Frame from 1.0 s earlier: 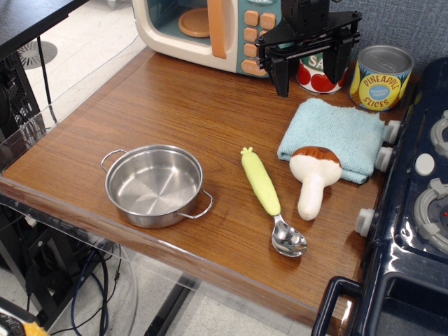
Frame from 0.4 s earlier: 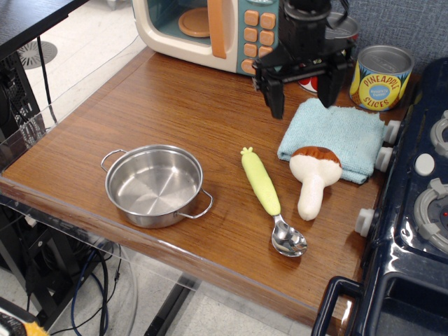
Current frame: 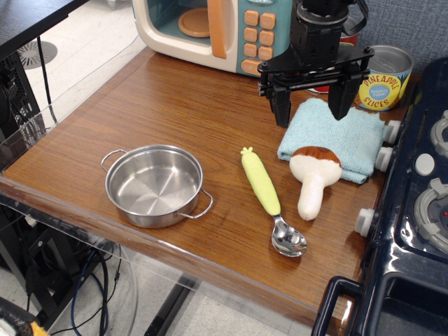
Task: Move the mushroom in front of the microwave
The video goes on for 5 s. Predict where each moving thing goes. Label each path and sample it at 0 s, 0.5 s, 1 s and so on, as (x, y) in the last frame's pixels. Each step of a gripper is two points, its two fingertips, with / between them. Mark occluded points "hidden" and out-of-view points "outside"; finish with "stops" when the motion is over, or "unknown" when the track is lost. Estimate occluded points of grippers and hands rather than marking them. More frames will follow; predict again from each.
plush mushroom with brown cap: (314, 178) (315, 178) (316, 177) (320, 177) (307, 134) (280, 83) (220, 45) (183, 62) (180, 76) (179, 82) (179, 82)
black robot gripper: (283, 127)/(339, 119) (289, 162)/(349, 157) (294, 200)/(352, 200) (309, 202)/(340, 203) (301, 159)/(325, 156) (277, 106)/(300, 100) (219, 67)/(239, 60) (184, 81)/(203, 72) (177, 93)/(204, 85) (171, 94)/(209, 84) (167, 61)/(210, 51)

